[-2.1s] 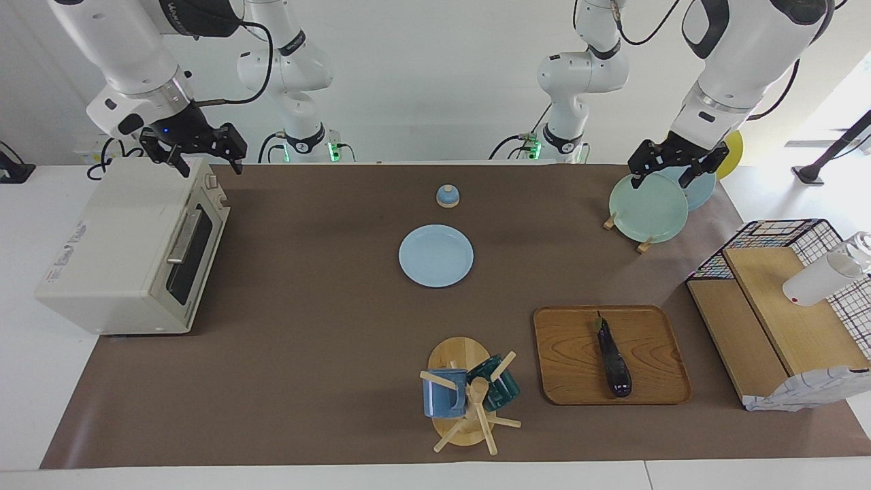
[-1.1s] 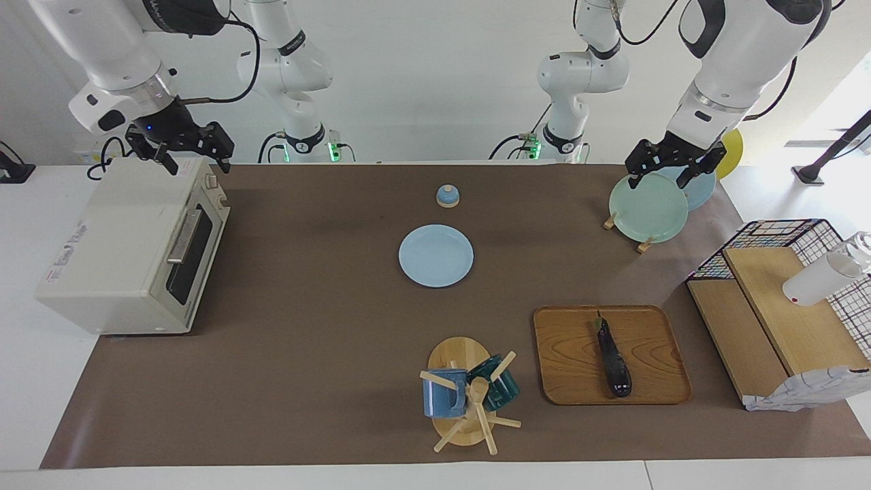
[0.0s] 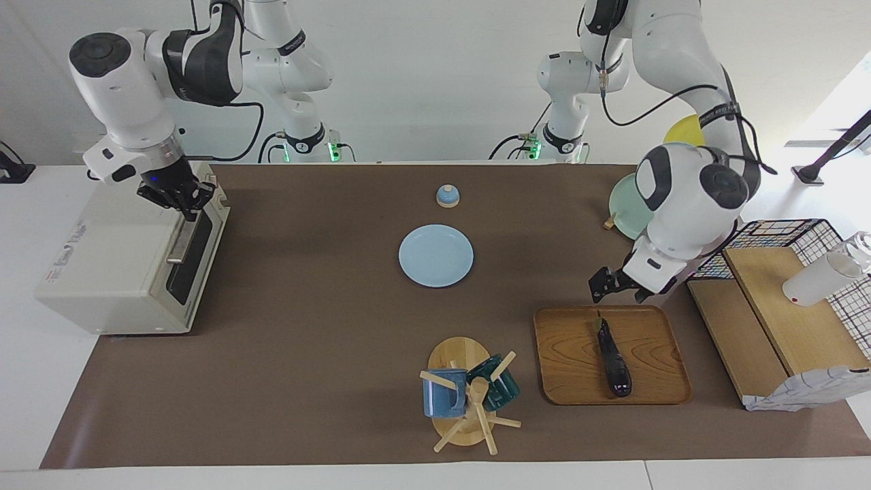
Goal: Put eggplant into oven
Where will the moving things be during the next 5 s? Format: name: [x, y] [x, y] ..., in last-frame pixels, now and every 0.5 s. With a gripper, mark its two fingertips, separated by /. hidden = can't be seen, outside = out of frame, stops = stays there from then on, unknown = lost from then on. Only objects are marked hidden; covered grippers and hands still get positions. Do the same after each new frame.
dark purple eggplant: [614, 359] [614, 359] [614, 359] [611, 358] [607, 344] [571, 284] [452, 230] [442, 249] stops
oven door with glass window: [193, 253] [193, 253] [197, 256] [217, 265] [227, 270] [235, 275] stops
robot's left gripper: [585, 331]/[624, 331] [603, 359]/[644, 359] [596, 366]/[635, 366] [605, 366]/[622, 366] [601, 328]/[618, 327] [513, 241]/[530, 240] [441, 238]/[456, 238] [433, 257]/[448, 257] [429, 255]/[455, 254] [461, 243]/[499, 241] [569, 229]/[609, 228]
robot's right gripper: [189, 223]/[190, 223] [190, 229]/[191, 229] [208, 235]/[208, 235] [253, 262]/[253, 262] [271, 281]/[272, 280] [278, 285]/[278, 285] [291, 286]/[304, 286] [274, 279]/[314, 276] [276, 274]/[317, 269] [308, 262]/[349, 255] [434, 237]/[472, 233]

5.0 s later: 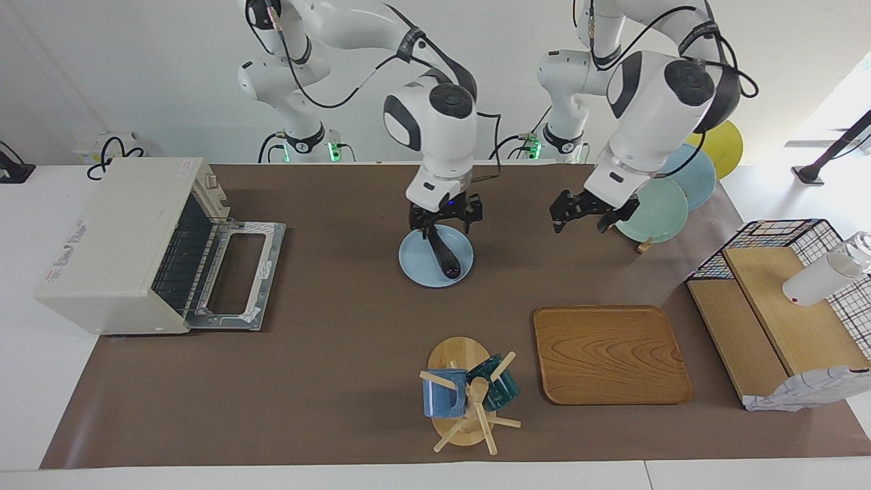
dark purple eggplant: [442, 253] [442, 253] [442, 253] [437, 252] [361, 255] [248, 259] [217, 269] [198, 271] [199, 263] [207, 252] [210, 249]
light blue plate: [435, 256] [435, 256] [435, 256] [428, 258] [355, 257] [249, 255] [222, 263] [201, 267] [195, 263] stops
robot's left gripper: [558, 231]/[599, 230] [606, 202]/[649, 201] [610, 184]/[654, 183] [614, 178]/[660, 177] [613, 186]/[658, 185] stops
robot's right gripper: [424, 238]/[463, 233] [459, 249]/[491, 244] [458, 250]/[473, 248] [464, 248]/[464, 248] [416, 251]/[417, 251] [283, 245]/[283, 245] [260, 251]/[261, 251] [231, 249]/[232, 248] [221, 243]/[222, 242] [224, 244]/[247, 239] [284, 260]/[289, 259]

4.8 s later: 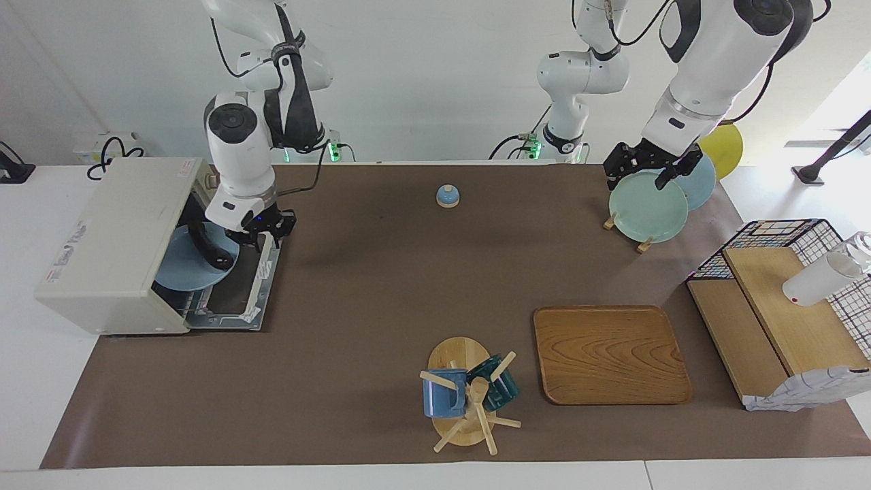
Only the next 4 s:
dark purple eggplant: [210, 249] [210, 249] [210, 249] [210, 249] [189, 250] hidden hidden hidden hidden
light blue plate: [196, 256] [196, 256] [196, 256] [196, 256] [172, 257] [165, 258] stops
oven door with glass window: [237, 275] [237, 275] [237, 275] [235, 275] [209, 261] [196, 255] stops
robot's right gripper: [258, 250]/[275, 246] [293, 274]/[293, 274] [276, 275]/[276, 275] [274, 270]/[274, 270] [228, 247]/[228, 247] [191, 233]/[192, 233] [204, 208]/[222, 205] [191, 198]/[242, 192] [192, 191]/[244, 185]

